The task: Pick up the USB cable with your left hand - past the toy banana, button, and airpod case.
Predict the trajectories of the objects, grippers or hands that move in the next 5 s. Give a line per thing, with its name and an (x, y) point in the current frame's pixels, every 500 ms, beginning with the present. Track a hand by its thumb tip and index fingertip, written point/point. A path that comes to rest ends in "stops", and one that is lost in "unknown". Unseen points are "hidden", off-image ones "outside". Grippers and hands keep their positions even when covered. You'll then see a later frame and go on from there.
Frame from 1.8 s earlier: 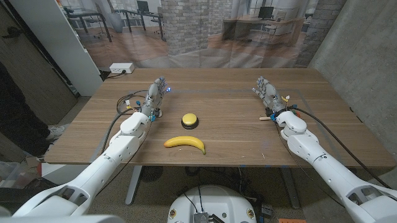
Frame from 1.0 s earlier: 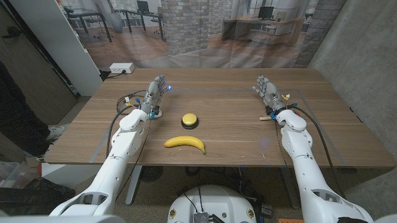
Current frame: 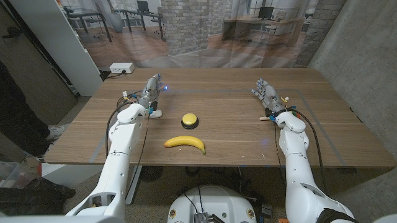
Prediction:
left robot hand: (158, 74)/(161, 77) (156, 72)/(159, 74) (155, 70)/(159, 72) (154, 68)/(159, 71) (154, 67)/(160, 70) (154, 67)/(160, 72) (153, 68)/(160, 74) (153, 68)/(159, 76) (152, 69)/(157, 78) (151, 71)/(155, 81) (153, 74)/(155, 82)

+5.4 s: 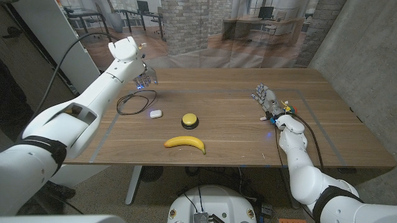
left robot hand: (155, 76)/(156, 84) (158, 84)/(153, 86) (158, 89)/(151, 90) (158, 93)/(151, 93) (158, 95)/(151, 95) (160, 98)/(152, 98) (161, 100)/(154, 100) (160, 99)/(153, 101) (159, 99)/(153, 102) stops

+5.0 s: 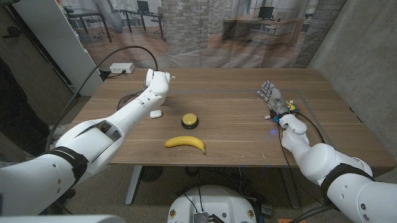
left robot hand: (156, 100)/(151, 102) (156, 100)/(151, 101) (156, 100)/(150, 100) (155, 100)/(150, 99) (154, 100)/(150, 99) (153, 99)/(149, 98) (152, 97)/(148, 96) (150, 95)/(146, 93) (148, 91)/(144, 89) (146, 86)/(142, 84) (144, 81)/(141, 79)

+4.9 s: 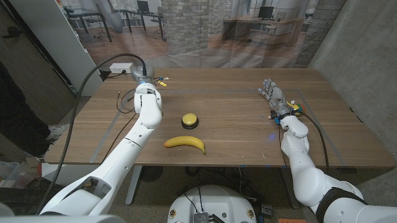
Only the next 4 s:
black USB cable: (135, 100) (135, 97) (135, 94) (135, 91) (135, 87) (135, 84) (136, 80) (137, 76) (138, 72)
left robot hand: (145, 82)/(141, 80) (143, 77)/(140, 75) (141, 71)/(138, 69) (140, 66)/(136, 64) (138, 60)/(135, 59) (138, 55)/(135, 53) (138, 49)/(134, 47) (137, 42)/(134, 40) (137, 36)/(133, 33)

